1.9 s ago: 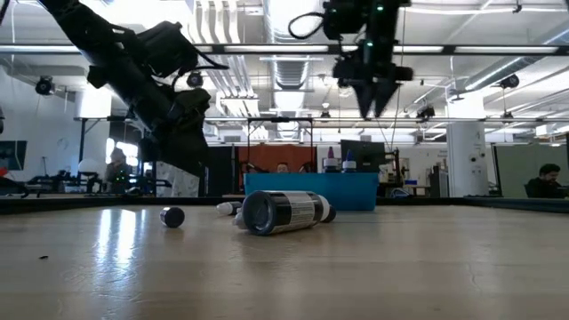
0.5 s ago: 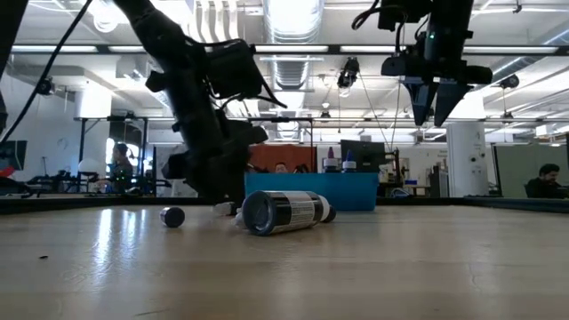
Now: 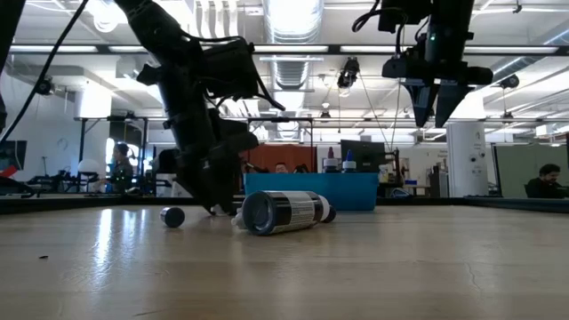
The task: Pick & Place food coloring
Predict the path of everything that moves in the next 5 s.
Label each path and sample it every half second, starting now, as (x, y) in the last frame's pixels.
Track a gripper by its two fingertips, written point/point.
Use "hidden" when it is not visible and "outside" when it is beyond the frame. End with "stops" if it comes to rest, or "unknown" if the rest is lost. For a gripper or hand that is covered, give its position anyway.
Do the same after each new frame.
large black food coloring bottle: (286, 212) (286, 212) (286, 212) (286, 212) (286, 212) (286, 212) (286, 212) (287, 212) (289, 206) (349, 198) (446, 191)
robot's left gripper: (214, 215)/(227, 215) (225, 212)/(229, 212) (244, 145)/(245, 144) (271, 151)/(273, 150) (259, 156)/(265, 156) (251, 144)/(254, 141) (199, 167)/(207, 161) (180, 172)/(190, 165) (179, 173)/(189, 166) (180, 173)/(190, 167) (184, 170)/(195, 166)
robot's right gripper: (421, 127)/(437, 127) (421, 127)/(437, 127) (419, 126)/(434, 125) (416, 123)/(432, 121) (415, 133)/(431, 132) (372, 133)/(362, 136) (358, 193)/(333, 190) (335, 213)/(308, 205) (322, 213)/(305, 208) (347, 150)/(340, 155) (448, 122)/(456, 132)

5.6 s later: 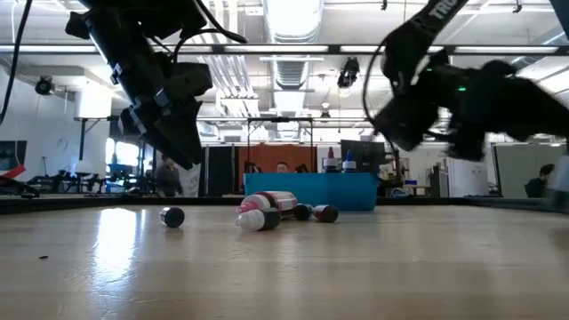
robot's left gripper: (192, 165)/(201, 162) (198, 162)/(207, 161) (191, 170)/(197, 171) (181, 180)/(187, 182) (190, 179)/(196, 179) stops

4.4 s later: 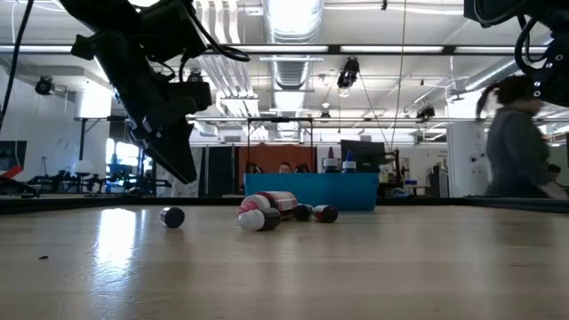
robot's left gripper: (189, 181)/(195, 181) (190, 181)/(195, 181) (190, 181)/(195, 181) (190, 181)/(195, 181) (184, 185)/(190, 184) (173, 187)/(181, 185) (166, 192)/(175, 191) (153, 202)/(163, 202) stops
robot's right gripper: outside outside outside outside (516, 126)/(515, 129) (398, 124)/(398, 124) (321, 182)/(316, 183) (317, 199)/(312, 198) (324, 200)/(319, 196) (330, 211)/(324, 208) (330, 211)/(327, 208)

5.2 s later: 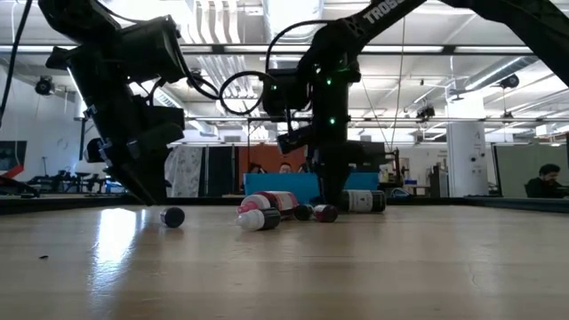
large black food coloring bottle: (353, 201) (323, 110) (363, 142) (344, 119) (328, 124) (326, 156) (340, 168) (353, 180) stops
robot's left gripper: (153, 203)/(163, 203) (163, 195)/(172, 195) (173, 187)/(181, 186) (175, 186)/(183, 186) (182, 184)/(191, 183) (181, 185)/(189, 185) (180, 186)/(189, 186) (181, 186)/(190, 185) (184, 185)/(193, 184) (197, 188)/(206, 183) (228, 185)/(242, 174)
robot's right gripper: (329, 206)/(327, 204) (305, 97)/(312, 100) (353, 125)/(361, 127) (345, 107)/(352, 110) (323, 123)/(328, 127) (319, 145)/(324, 147) (334, 154)/(340, 156) (340, 162)/(349, 166) (340, 150)/(349, 155) (354, 122)/(362, 130) (385, 140)/(399, 151)

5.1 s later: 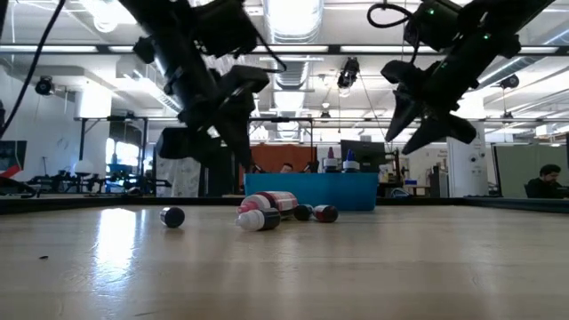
large pink food coloring bottle: (269, 205) (269, 205) (267, 205) (265, 205) (240, 194) (175, 177) (102, 175) (29, 173) (36, 172) (44, 172) (54, 173)
robot's left gripper: (234, 181)/(249, 170) (233, 185)/(253, 176) (241, 204)/(262, 194) (244, 223)/(265, 216) (239, 222)/(248, 220) (152, 142)/(152, 140) (51, 119)/(49, 111) outside (21, 147)/(14, 140) (35, 145)/(28, 138) (41, 148)/(35, 144)
robot's right gripper: (387, 142)/(401, 153) (406, 152)/(424, 162) (413, 154)/(432, 164) (414, 155)/(434, 164) (420, 160)/(440, 167) (421, 162)/(441, 169) (432, 165)/(451, 174) (433, 166)/(451, 174) (432, 165)/(450, 174) (432, 175)/(450, 182) (421, 183)/(438, 191)

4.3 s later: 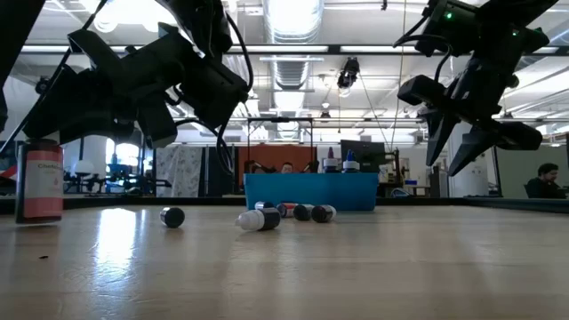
large pink food coloring bottle: (40, 172) (50, 172) (61, 173) (68, 174) (72, 177) (74, 178) (74, 177) (73, 176) (72, 175) (75, 176) (78, 177)
robot's left gripper: (31, 146)/(23, 139) (36, 145)/(29, 138) (55, 145)/(51, 141) (59, 147)/(55, 145) (60, 148)/(56, 146) (67, 153)/(63, 150) (68, 154)/(65, 151) (63, 149)/(60, 145) (67, 152)/(62, 147) stops
robot's right gripper: (430, 166)/(448, 174) (424, 183)/(442, 190) (421, 183)/(438, 191) (421, 183)/(438, 191) (421, 183)/(438, 191) (421, 183)/(438, 191) (421, 183)/(437, 191) (426, 184)/(443, 192) stops

